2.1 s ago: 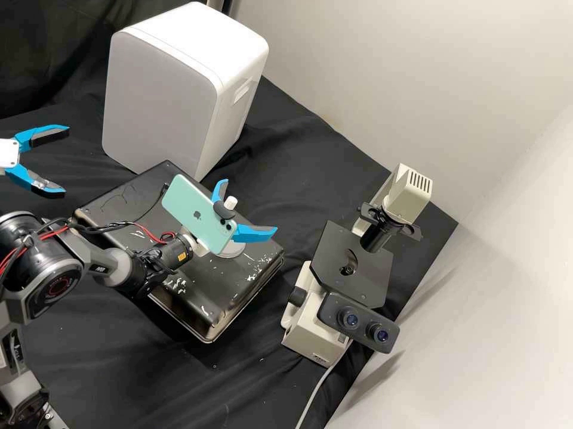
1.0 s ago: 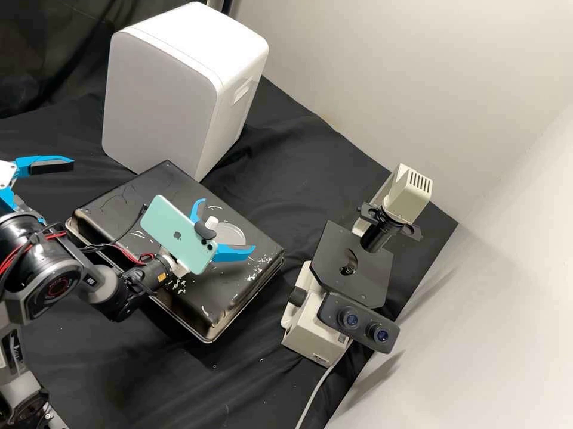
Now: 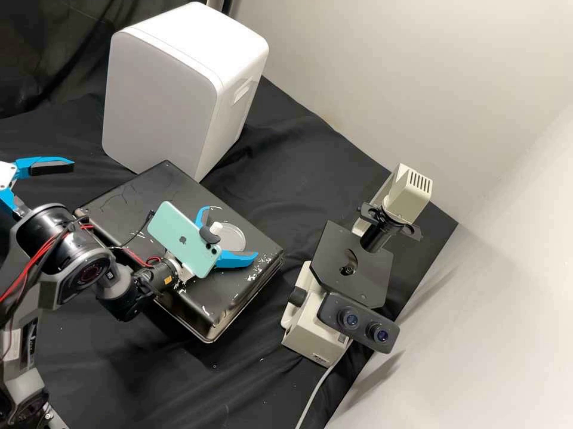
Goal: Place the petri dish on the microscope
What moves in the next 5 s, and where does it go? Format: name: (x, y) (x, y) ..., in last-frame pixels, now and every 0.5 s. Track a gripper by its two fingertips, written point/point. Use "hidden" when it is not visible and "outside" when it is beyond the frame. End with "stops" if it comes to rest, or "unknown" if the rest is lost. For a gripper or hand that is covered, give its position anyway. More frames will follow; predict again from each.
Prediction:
right gripper: (210, 206)/(259, 254) (212, 207)/(260, 253) (218, 209)/(258, 249) (222, 212)/(257, 247) (225, 212)/(259, 248) (228, 209)/(261, 248) (228, 207)/(261, 245) (226, 208)/(259, 246) (221, 212)/(254, 249) (218, 210)/(255, 252) (213, 207)/(258, 257)

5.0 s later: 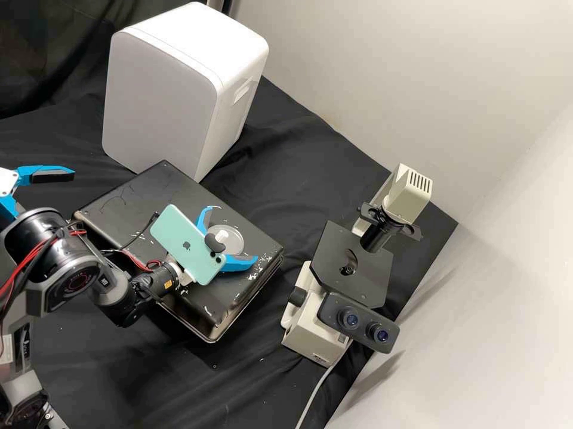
clear petri dish: (225, 241) (225, 242) (225, 242) (225, 242) (225, 242) (224, 241) (223, 239) (223, 238) (223, 239) (229, 240) (237, 239)
right gripper: (213, 206)/(258, 257) (209, 212)/(256, 261) (205, 219)/(254, 265) (206, 217)/(255, 263) (206, 212)/(255, 257) (206, 212)/(252, 253) (209, 213)/(250, 247) (212, 214)/(249, 245) (213, 215)/(249, 247) (219, 214)/(255, 249) (229, 212)/(264, 250)

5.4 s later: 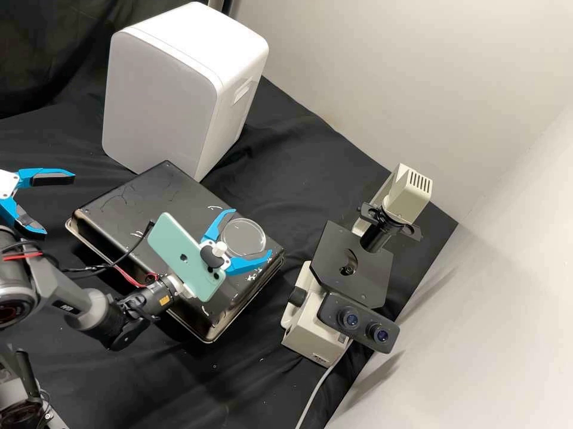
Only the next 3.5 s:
clear petri dish: (244, 239) (267, 244) (290, 249) (303, 257) (321, 260) (330, 256) (337, 253) (337, 253)
right gripper: (235, 210)/(271, 250) (260, 215)/(294, 256) (285, 221)/(316, 263) (302, 229)/(329, 271) (319, 233)/(346, 275) (327, 230)/(355, 270) (334, 227)/(362, 265) (332, 226)/(363, 265)

